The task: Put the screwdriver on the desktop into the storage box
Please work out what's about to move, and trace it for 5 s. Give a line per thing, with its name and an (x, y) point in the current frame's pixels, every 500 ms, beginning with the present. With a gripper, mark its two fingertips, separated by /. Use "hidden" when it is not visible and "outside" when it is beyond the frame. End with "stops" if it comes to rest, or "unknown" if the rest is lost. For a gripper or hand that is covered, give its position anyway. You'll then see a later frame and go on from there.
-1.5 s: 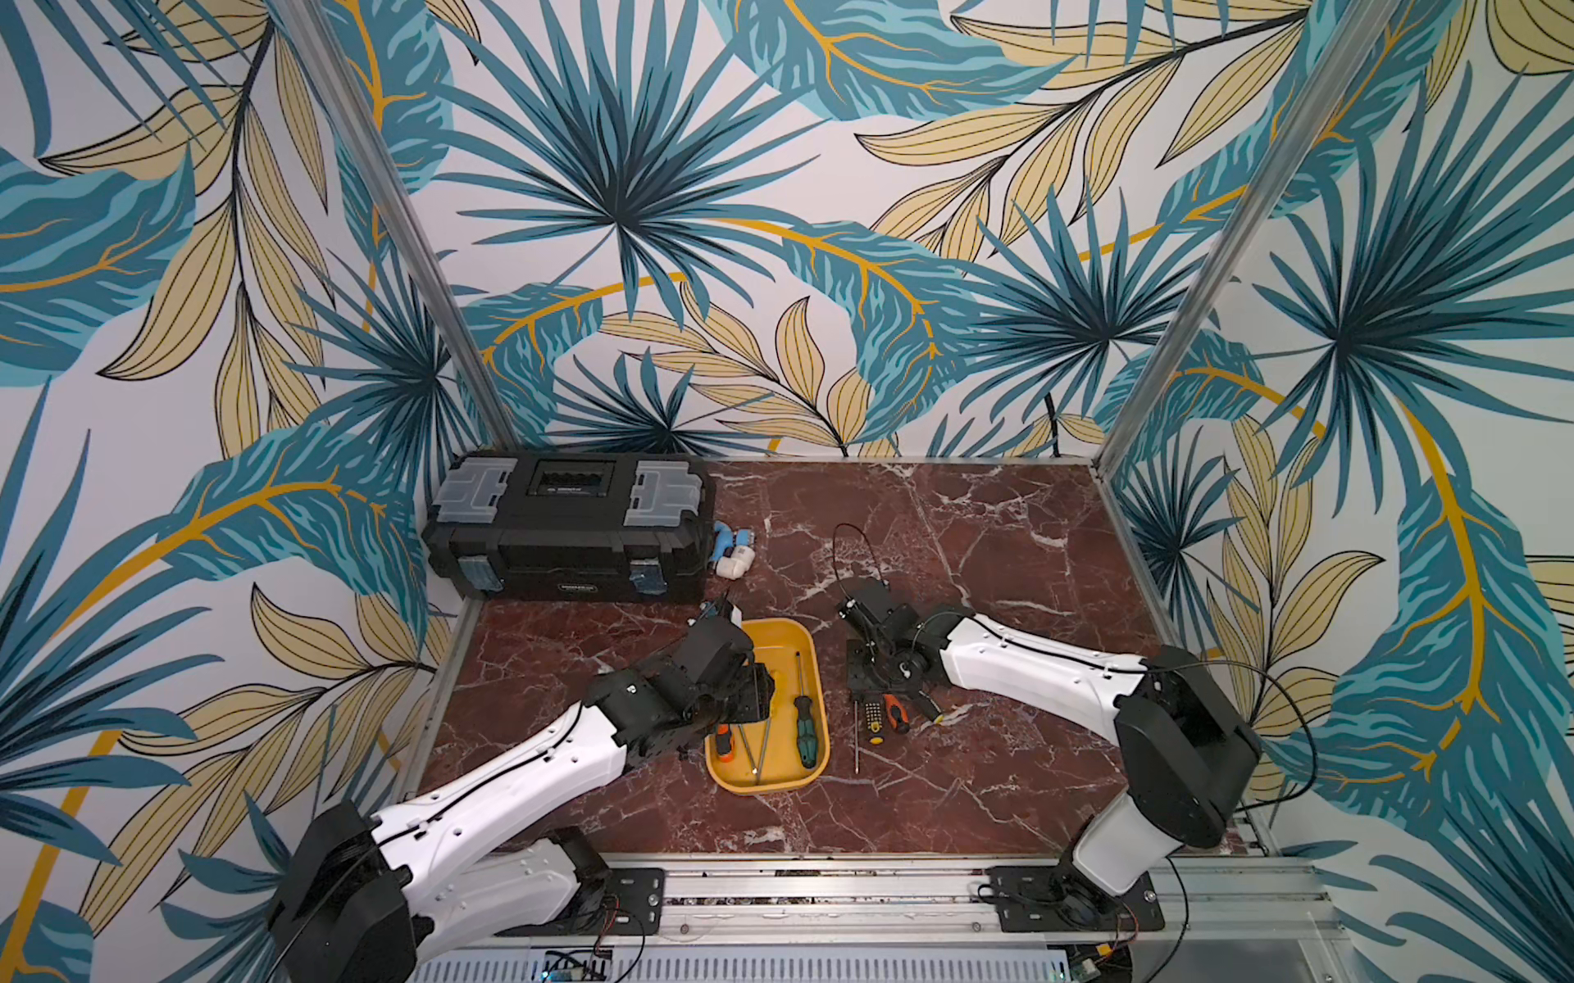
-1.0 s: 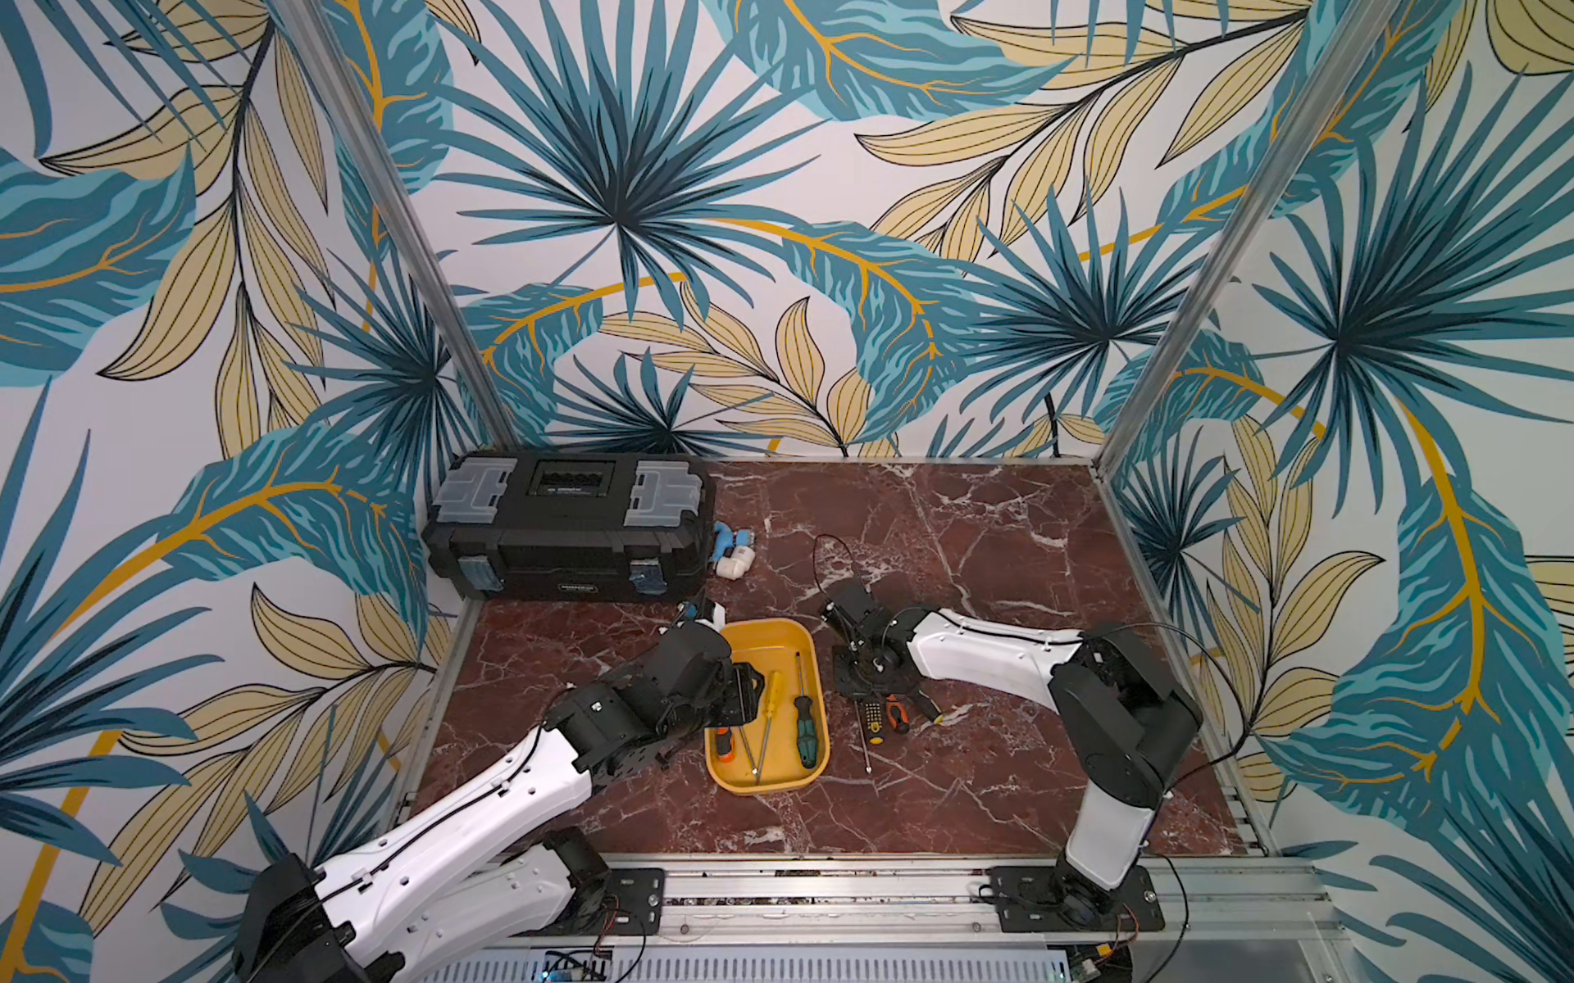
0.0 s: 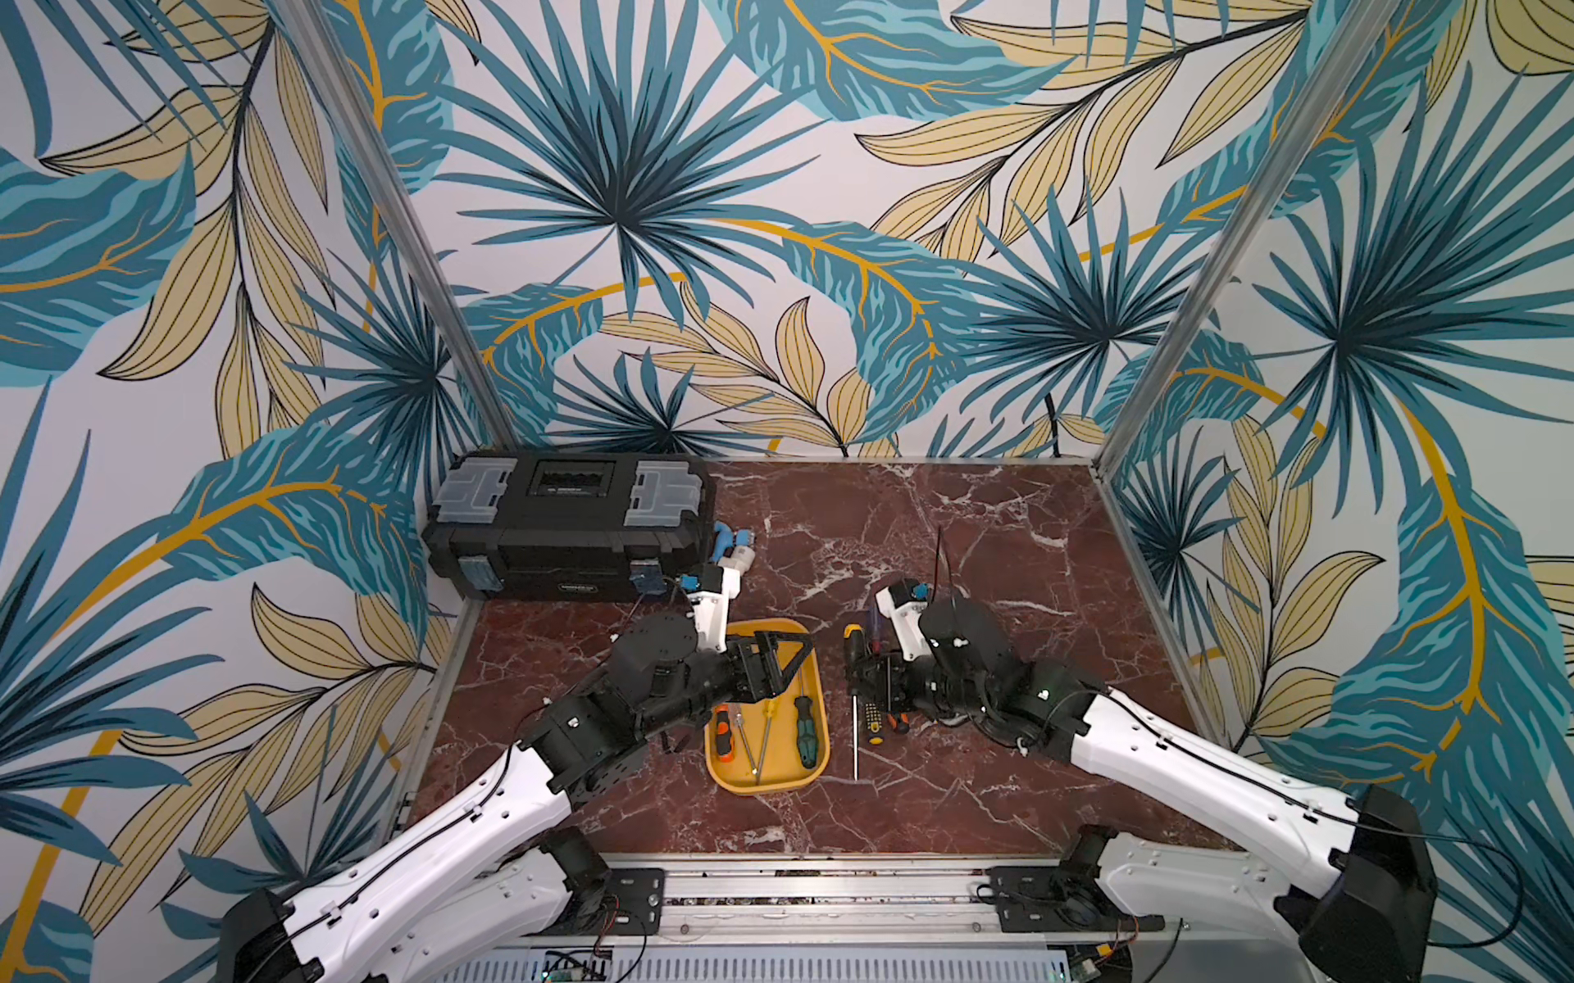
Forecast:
long black screwdriver with yellow cap: (853, 698) (829, 703) (806, 708) (797, 713) (814, 689) (824, 667) (814, 671) (775, 693) (760, 712) stops
robot's left gripper: (777, 644)/(810, 640) (799, 655)/(826, 651) (802, 651)/(812, 648) (791, 649)/(800, 645) (785, 644)/(800, 636) (803, 672)/(826, 663) (826, 673)/(833, 670) (781, 692)/(792, 689) (755, 711)/(769, 710) (746, 690)/(775, 688) (739, 666)/(766, 660)
robot's right gripper: (847, 673)/(855, 672) (799, 695)/(805, 693) (790, 699)/(809, 693) (805, 738)/(816, 736) (804, 743)/(804, 743) (826, 707)/(826, 707) (819, 714)/(820, 714) (823, 713)/(851, 708) (871, 714)/(907, 713) (872, 709)/(897, 710) (864, 721)/(886, 721)

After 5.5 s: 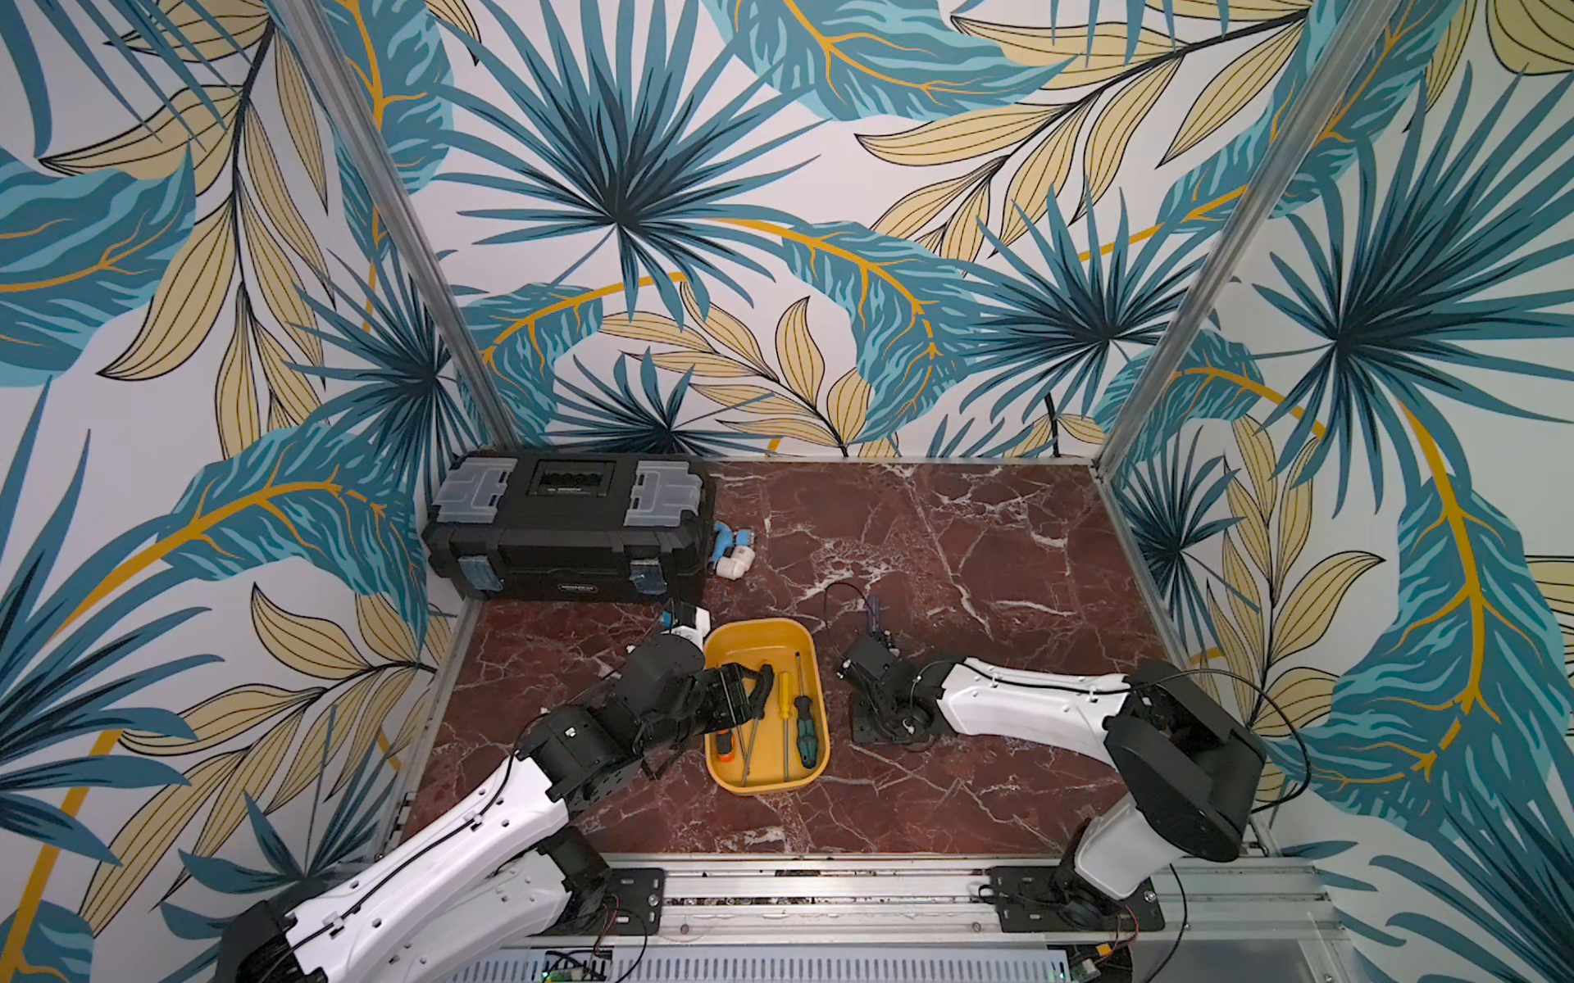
black screwdriver with yellow-dotted handle: hidden hidden (849, 660) (828, 652) (820, 660) (797, 691) (792, 693) (792, 693) (801, 671) stops
robot's left gripper: (735, 688)/(763, 681) (749, 678)/(778, 670) (802, 635)/(815, 635) (817, 644)/(829, 643) (822, 647)/(826, 646) (792, 667)/(801, 664) (791, 669)/(800, 667) (791, 669)/(800, 667) (775, 662)/(804, 658) (808, 647)/(821, 650) (819, 656)/(823, 658)
robot's right gripper: (863, 726)/(877, 726) (859, 699)/(873, 700) (840, 694)/(846, 694) (821, 689)/(824, 689) (815, 695)/(818, 695) (803, 701)/(837, 692) (779, 719)/(813, 705) (789, 714)/(804, 708) (800, 720)/(813, 715) (804, 709)/(811, 706) (803, 705)/(809, 702)

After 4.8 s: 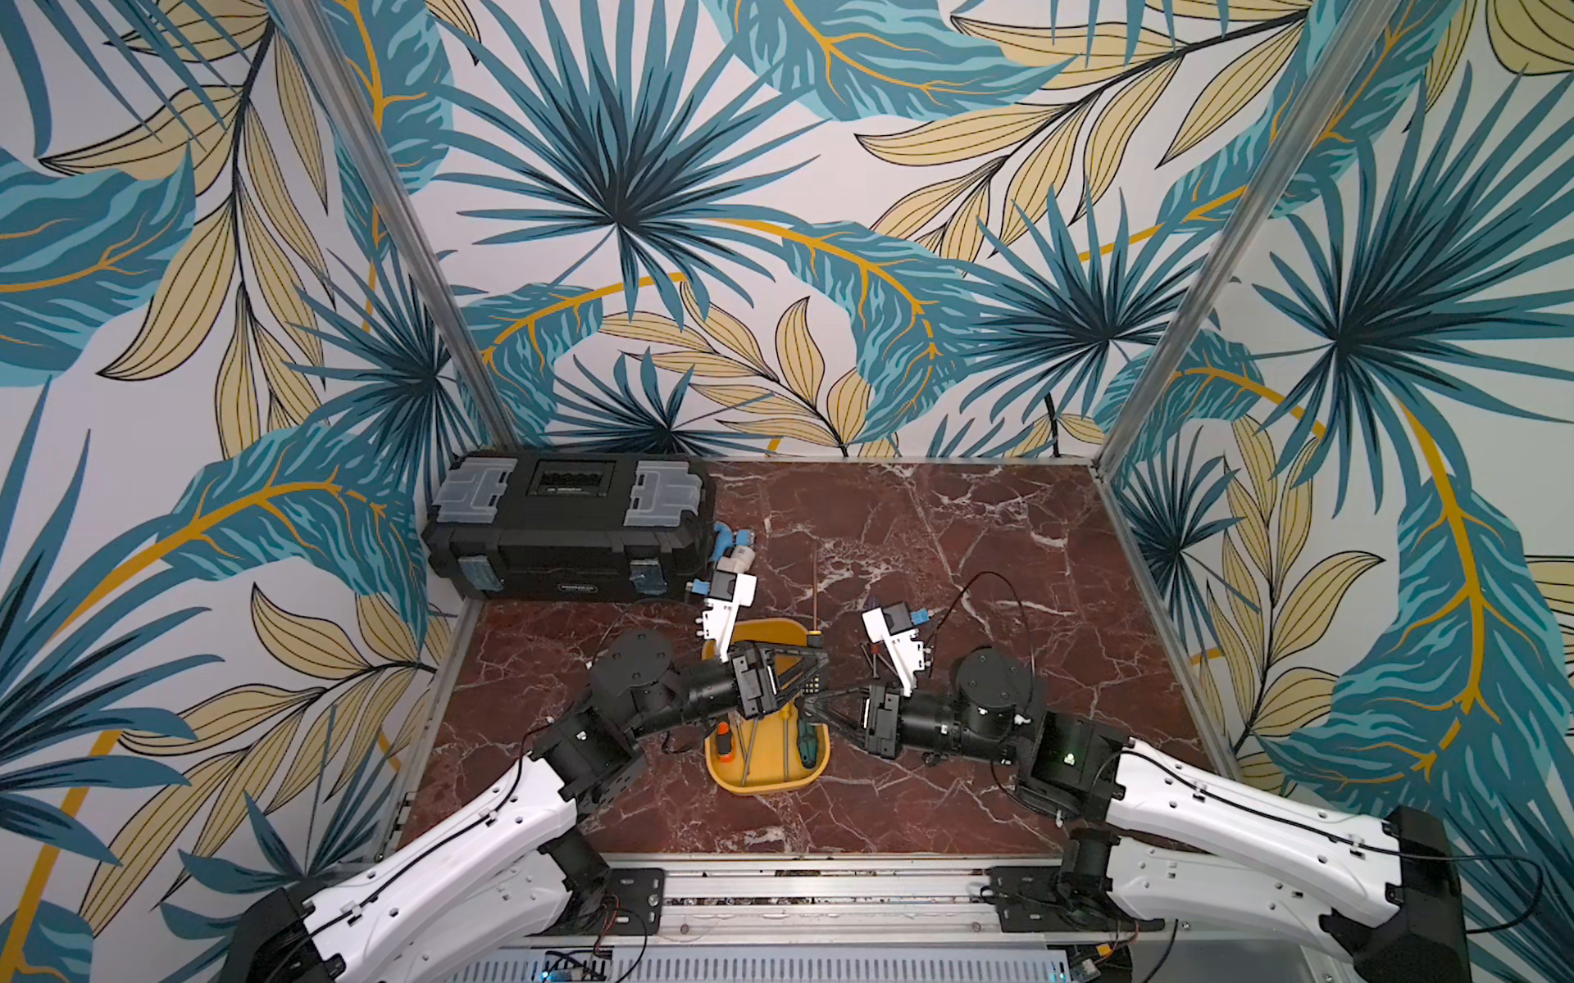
black screwdriver with yellow-dotted handle: (812, 671) (792, 680) (773, 688) (759, 699) (763, 713) stops
robot's left gripper: (815, 653)/(826, 656) (817, 655)/(823, 656) (778, 668)/(788, 665) (756, 694)/(768, 691) (761, 707)/(774, 704) (760, 709)/(773, 707) (763, 701)/(776, 698) (767, 692)/(780, 690) (766, 695)/(781, 692) (740, 695)/(770, 690) (726, 674)/(751, 669)
robot's right gripper: (805, 704)/(811, 701) (806, 705)/(812, 703) (820, 706)/(848, 703) (893, 716)/(932, 721) (890, 716)/(931, 720) (895, 707)/(935, 713) (904, 708)/(944, 712) (913, 698)/(955, 703) (900, 690)/(942, 695) (897, 682)/(935, 686) (876, 669)/(902, 670)

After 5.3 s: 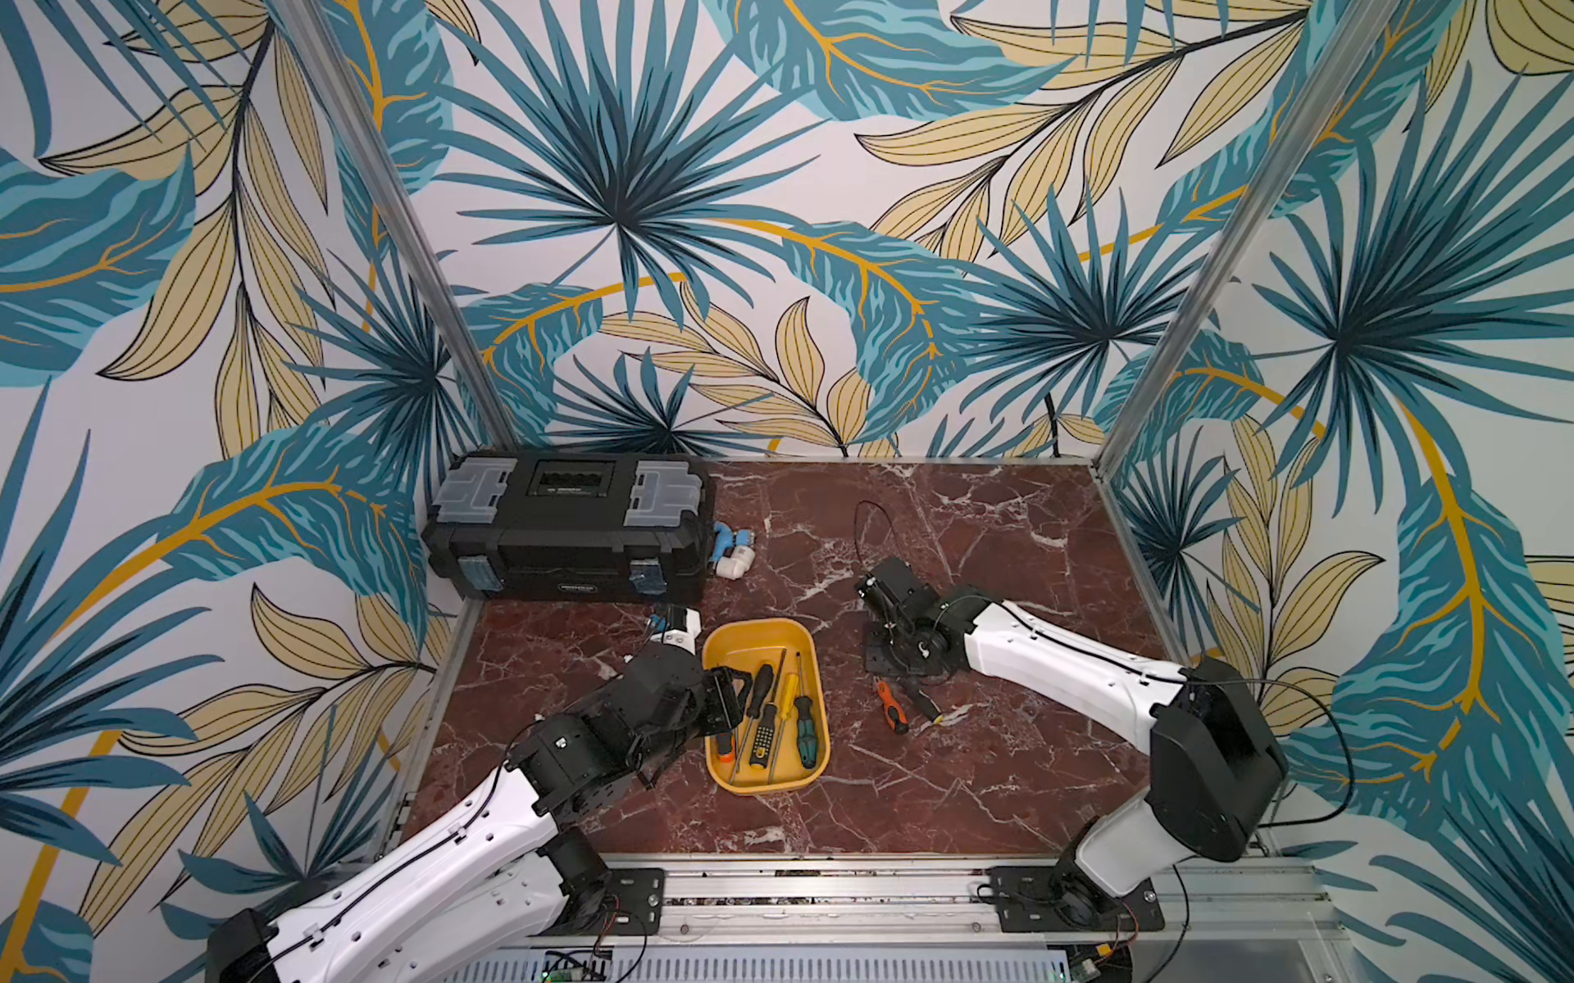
blue and red screwdriver: hidden (873, 636) (874, 637) (882, 644) (910, 666) hidden (898, 641) (850, 642) (783, 646) (770, 660) (758, 673)
robot's left gripper: (727, 686)/(751, 681) (728, 689)/(752, 684) (735, 693)/(760, 688) (737, 693)/(763, 688) (743, 691)/(769, 685) (746, 690)/(772, 684) (749, 686)/(777, 680) (783, 645)/(811, 642) (788, 634)/(797, 633) (783, 642)/(788, 641) (763, 656)/(770, 653)
robot's right gripper: (872, 656)/(891, 657) (865, 624)/(883, 626) (869, 632)/(879, 633) (876, 628)/(883, 628) (921, 668)/(929, 668) (925, 682)/(944, 685) (929, 662)/(938, 663) (807, 666)/(811, 666) (778, 676)/(781, 675) (770, 695)/(784, 691) (753, 747)/(776, 735)

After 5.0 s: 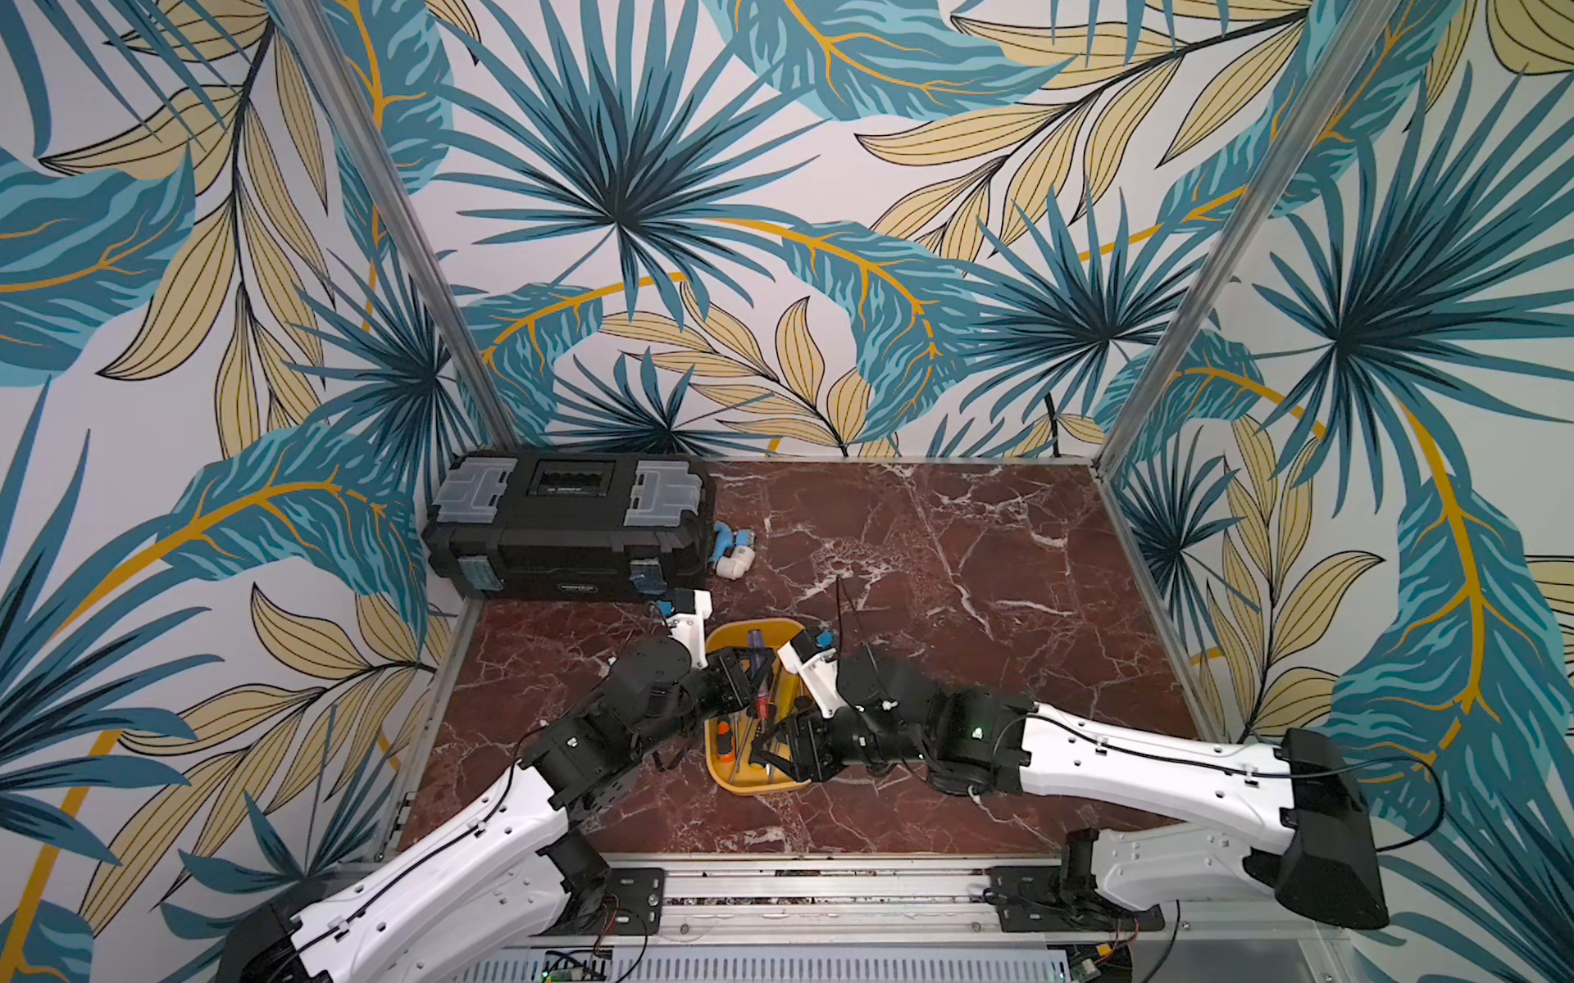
blue and red screwdriver: (758, 673) (753, 671) (776, 656) (789, 643) (784, 641) (749, 685) (745, 705) stops
robot's left gripper: (763, 656)/(770, 653) (758, 651)/(766, 648) (769, 648)/(790, 639) (808, 653)/(812, 653) (794, 657)/(798, 656) (750, 703)/(758, 701) (743, 706)/(763, 701) (741, 681)/(766, 675) (744, 670)/(770, 663) (748, 667)/(774, 660) (754, 664)/(780, 655)
robot's right gripper: (753, 747)/(776, 735) (760, 738)/(760, 738) (769, 725)/(770, 725) (785, 706)/(785, 706) (788, 708)/(804, 705) (859, 699)/(891, 697) (885, 703)/(919, 704) (889, 709)/(922, 710) (877, 722)/(907, 722) (877, 728)/(896, 727) (877, 719)/(889, 719)

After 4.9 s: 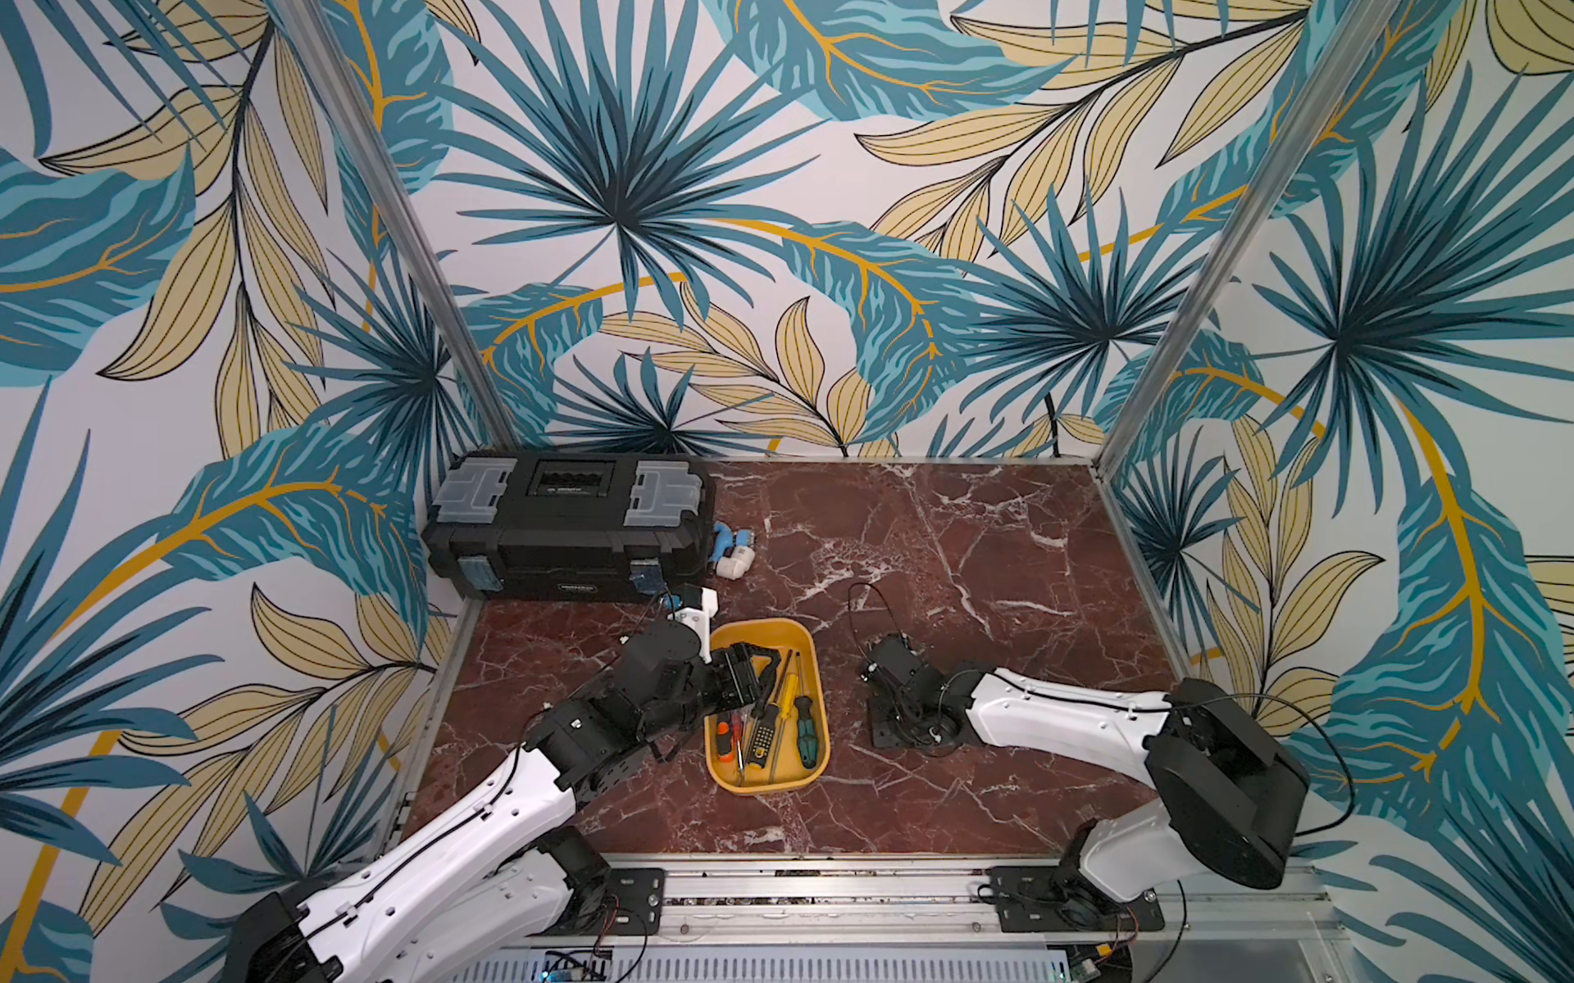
orange and black screwdriver: hidden (868, 634) (839, 629) (829, 629) (820, 629) (811, 635) (796, 650) (790, 658) (795, 668) (811, 661) (814, 655)
robot's left gripper: (752, 665)/(777, 656) (785, 642)/(803, 636) (810, 635)/(818, 636) (828, 637)/(835, 637) (839, 635)/(842, 635) (820, 643)/(827, 642) (804, 665)/(812, 662) (807, 666)/(815, 663) (800, 664)/(822, 656) (798, 648)/(818, 642) (819, 645)/(824, 644)
robot's right gripper: (879, 726)/(892, 726) (862, 682)/(871, 682) (836, 675)/(839, 675) (820, 681)/(822, 680) (819, 686)/(822, 685) (821, 691)/(844, 689) (799, 713)/(829, 703) (784, 703)/(811, 692) (795, 705)/(808, 700) (803, 701)/(811, 699) (800, 685)/(805, 686)

